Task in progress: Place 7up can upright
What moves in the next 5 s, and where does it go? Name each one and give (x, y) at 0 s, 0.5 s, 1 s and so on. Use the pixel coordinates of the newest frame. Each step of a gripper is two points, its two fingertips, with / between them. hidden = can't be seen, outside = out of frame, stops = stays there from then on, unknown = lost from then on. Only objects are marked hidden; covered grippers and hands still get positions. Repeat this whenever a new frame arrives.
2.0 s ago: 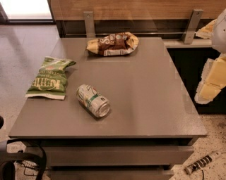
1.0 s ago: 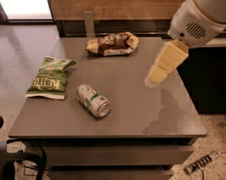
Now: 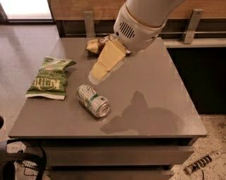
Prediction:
silver and green 7up can: (93, 101) (93, 101) (93, 101) (93, 101) (93, 101) (93, 101) (93, 101) (93, 101) (93, 101) (89, 104) (86, 106)
white robot gripper with yellow fingers: (93, 81)/(126, 44) (83, 91)/(123, 51) (74, 100)/(119, 57) (70, 101)/(114, 62) (70, 100)/(117, 68) (71, 103)/(120, 76) (72, 110)/(123, 84) (65, 116)/(114, 88) (60, 120)/(108, 90) (74, 117)/(99, 98) (77, 115)/(96, 101)

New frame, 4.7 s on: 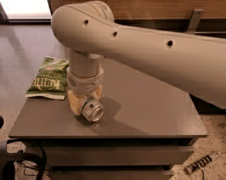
silver and green 7up can: (87, 105) (86, 106) (86, 105) (87, 100) (90, 86) (90, 77) (89, 78) (86, 79) (83, 81) (80, 84) (78, 86)
white robot gripper with yellow fingers: (78, 115)/(97, 100) (77, 116)/(96, 101) (77, 115)/(96, 100) (77, 109)/(95, 94) (78, 96)/(91, 78) (79, 86)/(88, 68) (78, 86)/(86, 70) (77, 86)/(85, 71) (75, 89)/(84, 72) (72, 91)/(83, 75) (70, 92)/(82, 77)

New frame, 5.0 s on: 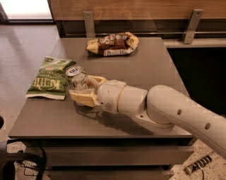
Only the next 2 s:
silver and green 7up can: (78, 86) (80, 90) stops
white robot gripper with yellow fingers: (70, 92)/(82, 77) (70, 98)/(85, 82) (70, 100)/(85, 84) (67, 104)/(88, 82) (60, 119)/(99, 78)

